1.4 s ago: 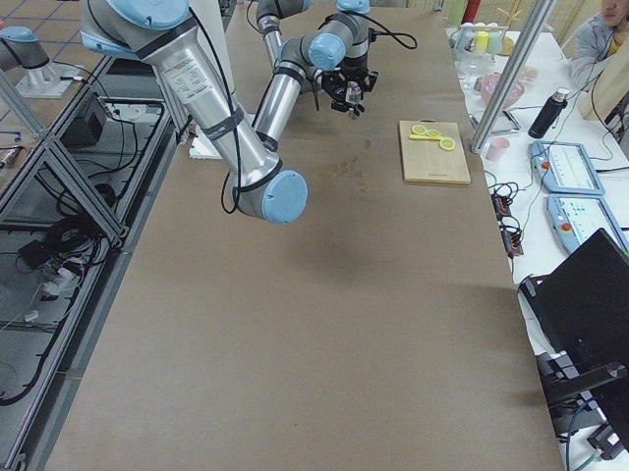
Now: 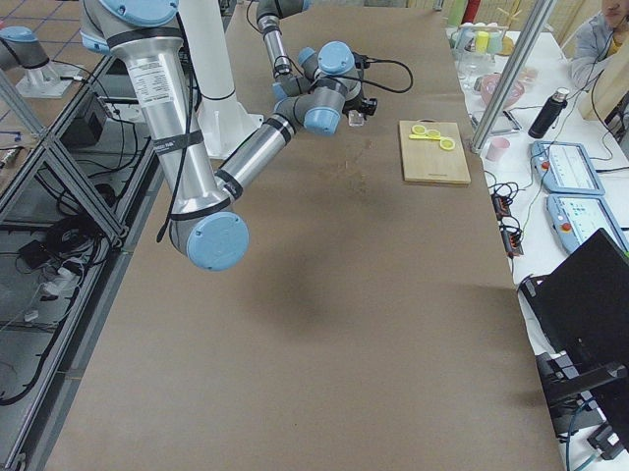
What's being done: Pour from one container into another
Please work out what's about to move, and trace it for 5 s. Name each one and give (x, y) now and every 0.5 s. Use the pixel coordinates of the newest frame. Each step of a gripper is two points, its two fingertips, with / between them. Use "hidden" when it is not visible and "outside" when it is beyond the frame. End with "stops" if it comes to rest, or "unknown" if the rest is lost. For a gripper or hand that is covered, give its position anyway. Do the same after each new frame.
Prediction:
metal jigger: hidden hidden (369, 89) (369, 82) (369, 67) (370, 53) (375, 50) (380, 47) (377, 49) (375, 51) (371, 55)
robot's left gripper: (363, 111)/(359, 114) (364, 108)/(360, 111) (371, 103)/(368, 106) (378, 92)/(374, 96) (378, 73)/(375, 77) (378, 60)/(375, 64) (384, 56)/(382, 59) (388, 51)/(387, 53) (387, 48)/(387, 50) (381, 51)/(382, 53) (376, 56)/(377, 58)
robot's right gripper: (351, 117)/(365, 118) (351, 131)/(365, 133) (355, 156)/(369, 158) (354, 188)/(368, 191) (351, 213)/(365, 215) (350, 224)/(364, 227) (350, 229)/(364, 232) (354, 227)/(368, 230) (355, 227)/(368, 229) (355, 224)/(372, 227) (351, 223)/(376, 228)

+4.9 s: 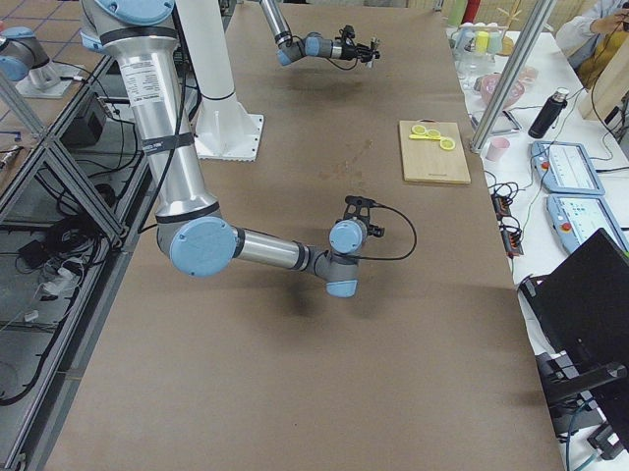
metal jigger: (372, 53) (366, 58) (359, 64) (355, 67) (354, 69) stops
robot's left gripper: (379, 54)/(380, 56) (368, 62)/(369, 65) (363, 65)/(364, 67) (362, 67)/(363, 69) (361, 68)/(361, 71) (361, 68)/(361, 71) (360, 67)/(361, 72) (357, 64)/(360, 72) (348, 60)/(350, 70) (344, 48)/(345, 59) (344, 36)/(343, 49)
robot's right gripper: (351, 223)/(376, 228) (351, 223)/(376, 228) (353, 221)/(379, 226) (358, 218)/(384, 223) (362, 208)/(388, 214) (377, 200)/(403, 207) (389, 196)/(414, 207) (393, 203)/(416, 218) (402, 221)/(422, 238) (411, 237)/(429, 256) (410, 257)/(423, 280)

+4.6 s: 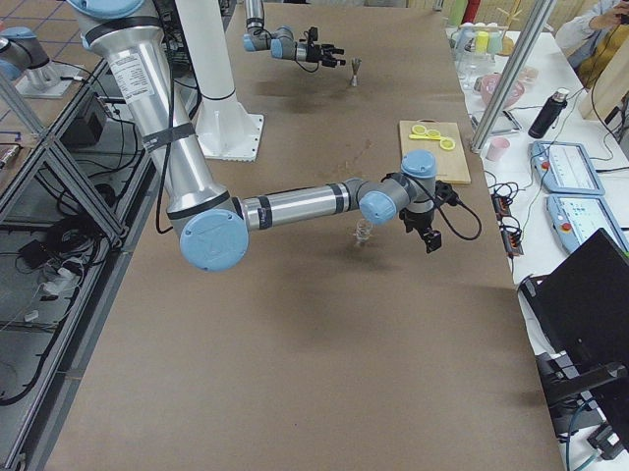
robot's left gripper: (343, 45)/(344, 56) (345, 35)/(343, 49) (367, 30)/(362, 46) (387, 25)/(383, 43) (396, 21)/(394, 36) (386, 16)/(386, 28) (364, 2)/(362, 11) outside/(354, 4) outside/(355, 2) outside outside
robot's right gripper: (411, 240)/(428, 260) (409, 260)/(421, 283) (400, 276)/(407, 303) (368, 291)/(366, 323) (340, 296)/(335, 329) (341, 294)/(336, 328) stops

